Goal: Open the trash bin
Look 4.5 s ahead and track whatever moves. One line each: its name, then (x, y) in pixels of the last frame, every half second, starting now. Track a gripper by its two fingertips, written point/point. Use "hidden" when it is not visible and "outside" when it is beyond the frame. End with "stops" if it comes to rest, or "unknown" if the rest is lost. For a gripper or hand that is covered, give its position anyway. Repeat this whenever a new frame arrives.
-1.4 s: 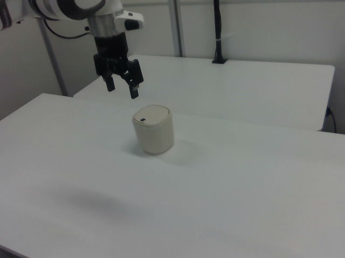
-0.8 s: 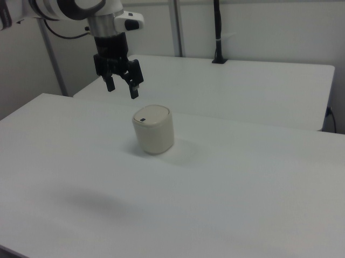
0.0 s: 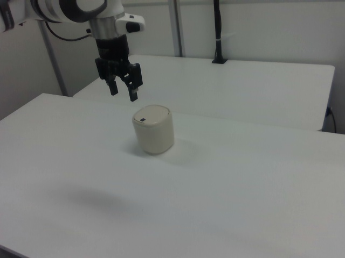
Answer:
cream trash bin lid: (151, 114) (151, 114) (151, 114) (151, 114) (151, 114) (151, 114) (153, 108) (155, 101) (156, 97) (156, 97)
gripper: (135, 99)/(116, 94) (131, 99)/(125, 98) (131, 101)/(128, 100) (148, 93)/(146, 93) (150, 105)/(148, 104) (147, 117)/(145, 117) (147, 116)/(144, 116) (132, 102)/(121, 100) (120, 104)/(97, 99) (129, 104)/(103, 99)

